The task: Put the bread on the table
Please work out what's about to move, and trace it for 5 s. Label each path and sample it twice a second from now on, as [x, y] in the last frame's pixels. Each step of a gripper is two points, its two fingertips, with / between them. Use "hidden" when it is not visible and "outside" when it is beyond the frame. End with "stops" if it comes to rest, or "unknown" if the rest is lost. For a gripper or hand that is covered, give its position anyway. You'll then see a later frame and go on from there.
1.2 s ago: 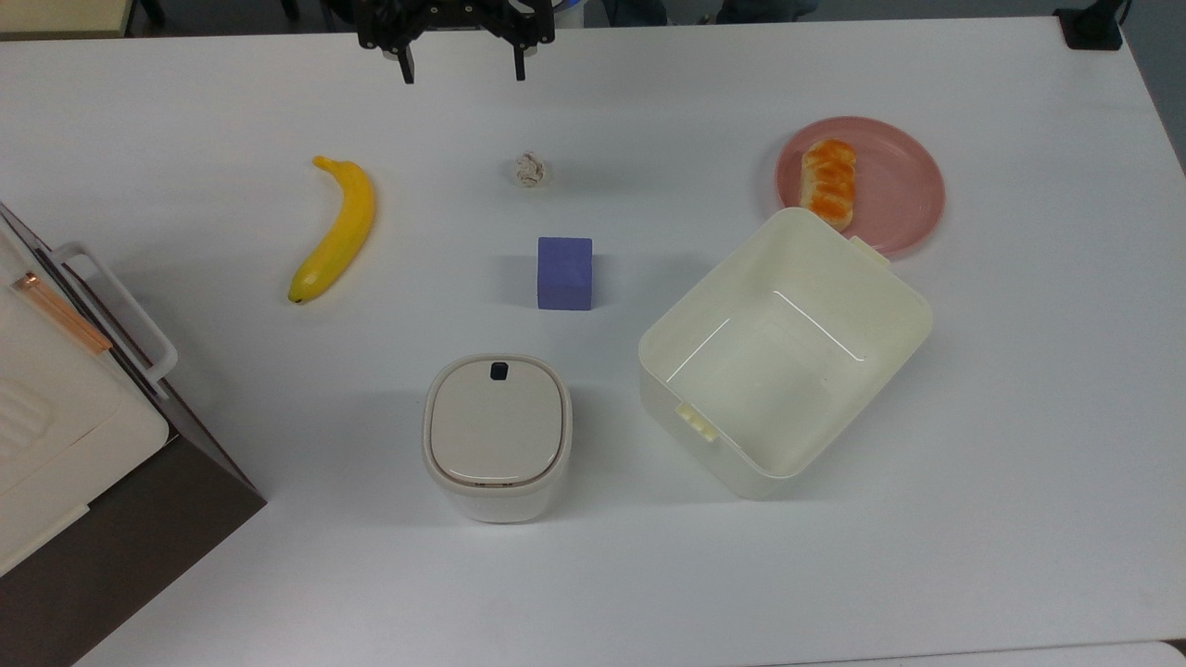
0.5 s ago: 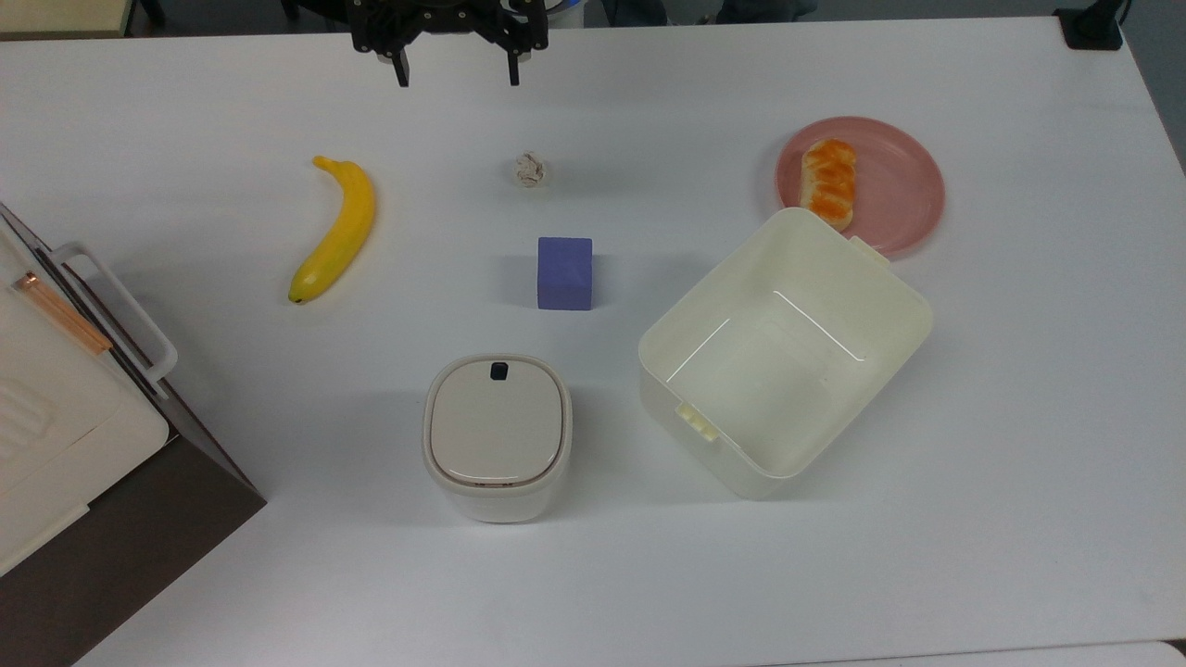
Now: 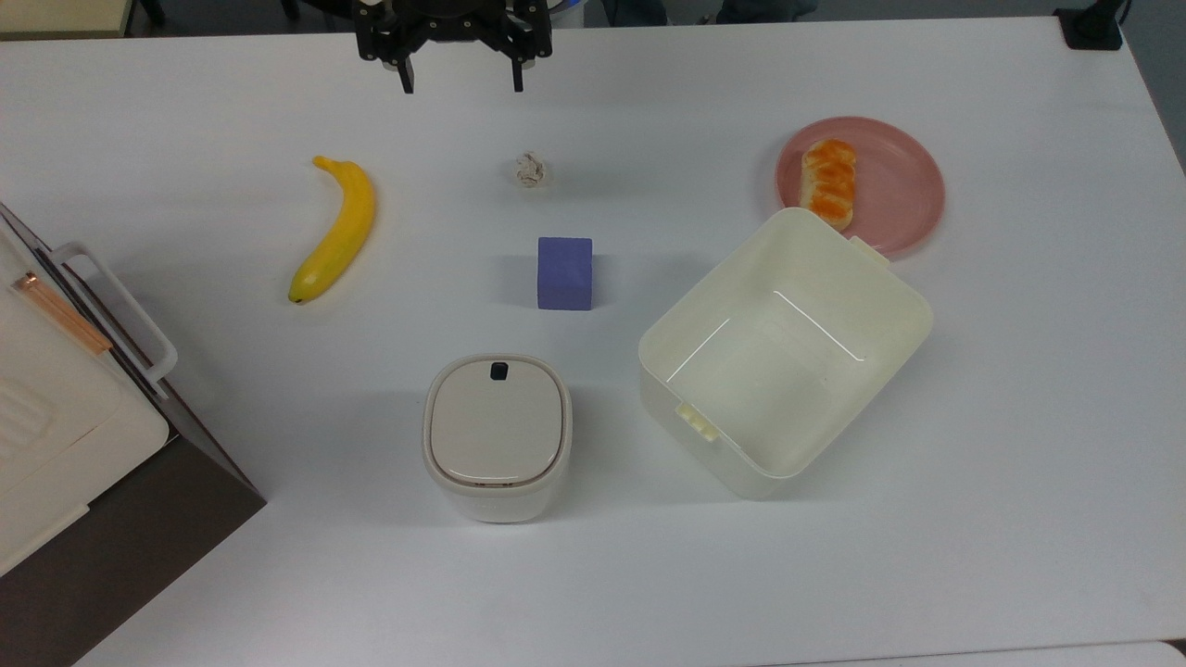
golden bread roll: [828, 183] [828, 183] [828, 183] [828, 183] [828, 183] [828, 183] [828, 183] [820, 175] [761, 173] [642, 205] [604, 232]
gripper: [416, 90]/[515, 88] [420, 93]/[518, 91] [426, 102]/[523, 99] [463, 112]/[555, 105] [668, 87]/[755, 82] [781, 135]/[860, 135] [802, 169]/[875, 172] [813, 190]/[856, 191] [765, 161]/[784, 161] [603, 205]/[631, 206] [563, 205]/[642, 208]

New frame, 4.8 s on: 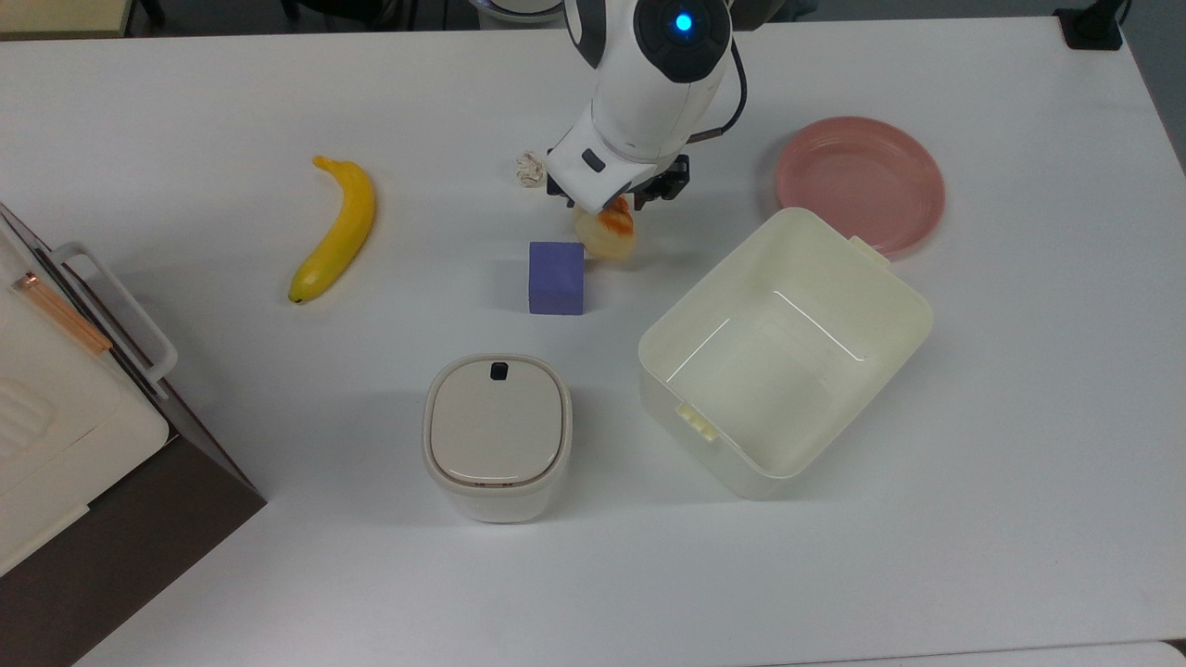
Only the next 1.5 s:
golden bread roll: [604, 217] [604, 241] stops
gripper: [576, 207]/[637, 209] [531, 183]/[616, 187] [438, 106]/[535, 115] [438, 111]/[535, 116]

